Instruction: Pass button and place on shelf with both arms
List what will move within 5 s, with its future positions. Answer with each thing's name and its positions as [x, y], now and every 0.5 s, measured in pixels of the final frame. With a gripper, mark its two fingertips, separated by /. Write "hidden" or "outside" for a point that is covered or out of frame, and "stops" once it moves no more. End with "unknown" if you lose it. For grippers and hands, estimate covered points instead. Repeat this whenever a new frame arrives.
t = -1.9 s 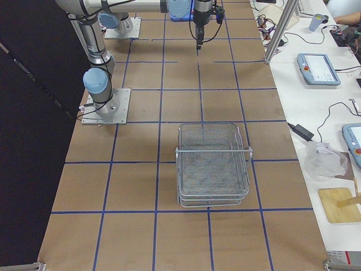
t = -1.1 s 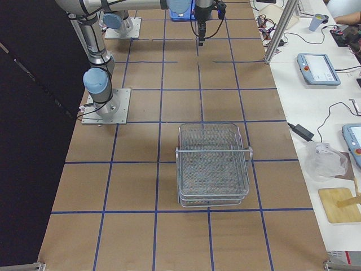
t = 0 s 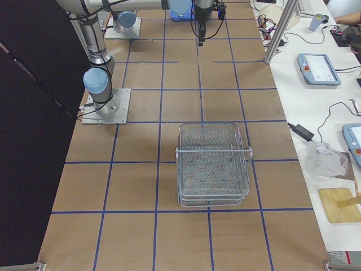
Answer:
robot's left gripper: [192, 3]/[195, 9] [192, 7]/[195, 13] [190, 10]/[192, 15] [190, 11]/[191, 14] [194, 11]/[194, 11] [195, 10]/[195, 13] [196, 8]/[198, 14] [197, 11]/[198, 15] [199, 9]/[199, 12] [204, 4]/[202, 7] [210, 5]/[205, 6]

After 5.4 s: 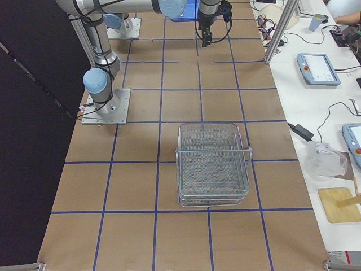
red-capped push button: hidden hidden hidden [196, 30] [196, 30] [195, 28] [195, 27] [194, 26] [194, 31] [200, 52] [206, 73]
robot's left gripper: [213, 15]/[208, 16] [211, 26]/[204, 26] [206, 29]/[199, 29] [200, 32]/[193, 32] [198, 33]/[190, 32] [199, 30]/[191, 30] [199, 29]/[191, 29] [197, 28]/[190, 28] [197, 26]/[189, 26] [201, 20]/[183, 21] [205, 16]/[188, 19]
robot's right gripper: [201, 30]/[204, 46] [191, 35]/[205, 46] [189, 38]/[207, 41] [189, 31]/[208, 32] [189, 30]/[208, 30] [185, 28]/[204, 29] [183, 26]/[201, 27] [184, 25]/[200, 26] [188, 26]/[196, 27] [188, 27]/[197, 28] [197, 57]/[205, 58]

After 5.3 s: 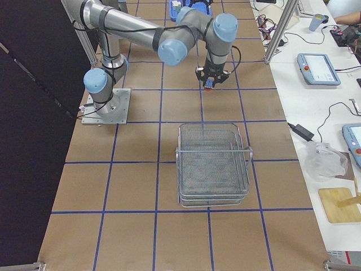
red-capped push button: [209, 85] [206, 124] [207, 131] [209, 132] stops
robot's left gripper: [208, 16]/[192, 19] [212, 7]/[199, 12] [210, 1]/[202, 7] outside/[200, 1] outside outside outside stops
robot's right gripper: [204, 85]/[212, 86] [202, 125]/[211, 128] [200, 135]/[209, 138] [198, 136]/[211, 141] [196, 130]/[215, 137] [198, 90]/[216, 98] [190, 50]/[201, 61] [191, 37]/[190, 48] [200, 33]/[199, 45] [198, 38]/[196, 49] [196, 36]/[194, 47]

